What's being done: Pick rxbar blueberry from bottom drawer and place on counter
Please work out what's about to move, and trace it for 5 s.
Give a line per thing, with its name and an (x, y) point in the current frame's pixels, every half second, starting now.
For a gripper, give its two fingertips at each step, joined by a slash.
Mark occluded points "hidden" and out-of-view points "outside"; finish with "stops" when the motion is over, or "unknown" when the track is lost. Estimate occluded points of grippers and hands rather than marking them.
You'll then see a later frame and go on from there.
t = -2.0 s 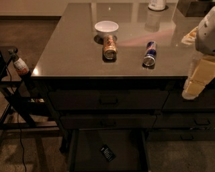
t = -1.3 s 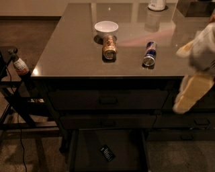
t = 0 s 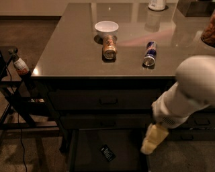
robot gripper: (145, 152)/(153, 105) (137, 157)/(147, 116) (128, 162)/(141, 127) (121, 165)/(136, 135) (117, 165)/(132, 139) (114, 165)/(129, 143) (113, 164)/(128, 145) (115, 161)/(130, 146) (116, 161)/(130, 146) (107, 162)/(122, 148) (103, 162)/(119, 149)

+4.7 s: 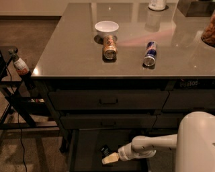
robot gripper: (103, 162)/(119, 149) (103, 162)/(118, 150) (102, 162)/(117, 150) (102, 160)/(116, 149) (100, 161)/(114, 150) (98, 161)/(113, 150) (98, 161)/(112, 150) (98, 161)/(112, 150) (98, 161)/(112, 150) (98, 161)/(113, 149) (97, 162)/(115, 148)

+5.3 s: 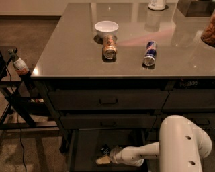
robot gripper: (97, 162)/(116, 147) (96, 162)/(116, 147) (95, 163)/(116, 148) (94, 163)/(115, 148) (95, 162)/(115, 148) (98, 160)/(114, 148) (101, 156)/(112, 147) (103, 154)/(111, 148) stops

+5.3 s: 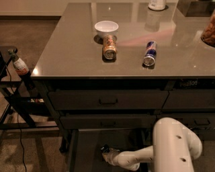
dark blue snack bar: (108, 152) (109, 151) (111, 149) (112, 147) (112, 146) (111, 145) (109, 144) (107, 142) (104, 138) (100, 134) (95, 129)
robot gripper: (103, 154)/(111, 149) (104, 153)/(112, 148) (105, 151)/(113, 146) (107, 149)/(114, 144) (107, 149)/(114, 143) (107, 148)/(113, 142) (104, 146)/(112, 139) (102, 145)/(109, 138) (100, 142)/(106, 134) (95, 138)/(101, 130) (90, 134)/(96, 125)

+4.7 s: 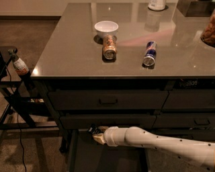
dark blue snack bar: (98, 132) (94, 128) (93, 125) (89, 120) (86, 115) (85, 113) (83, 108) (81, 103) (79, 99) (77, 93) (74, 85)
robot gripper: (93, 136)/(99, 128) (90, 133)/(95, 124) (88, 129)/(94, 121) (84, 124)/(90, 115) (81, 119)/(87, 109) (80, 117)/(86, 107) (78, 113)/(83, 102) (76, 109)/(81, 97) (73, 105)/(79, 93) (71, 100)/(77, 87) (70, 92)/(75, 78)

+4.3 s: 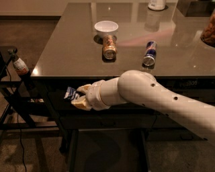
dark blue snack bar: (77, 96) (75, 88) (73, 79) (71, 71) (70, 65) (68, 59) (66, 56) (62, 56) (61, 58) (61, 61) (60, 63)
robot gripper: (72, 102)/(78, 90) (70, 94)/(76, 81) (68, 86)/(74, 72) (67, 78)/(72, 64) (65, 70)/(69, 57) (64, 63)/(67, 51) (62, 61)/(64, 49) (59, 60)/(61, 49) (58, 62)/(60, 51) (57, 64)/(60, 53) (57, 67)/(60, 56)

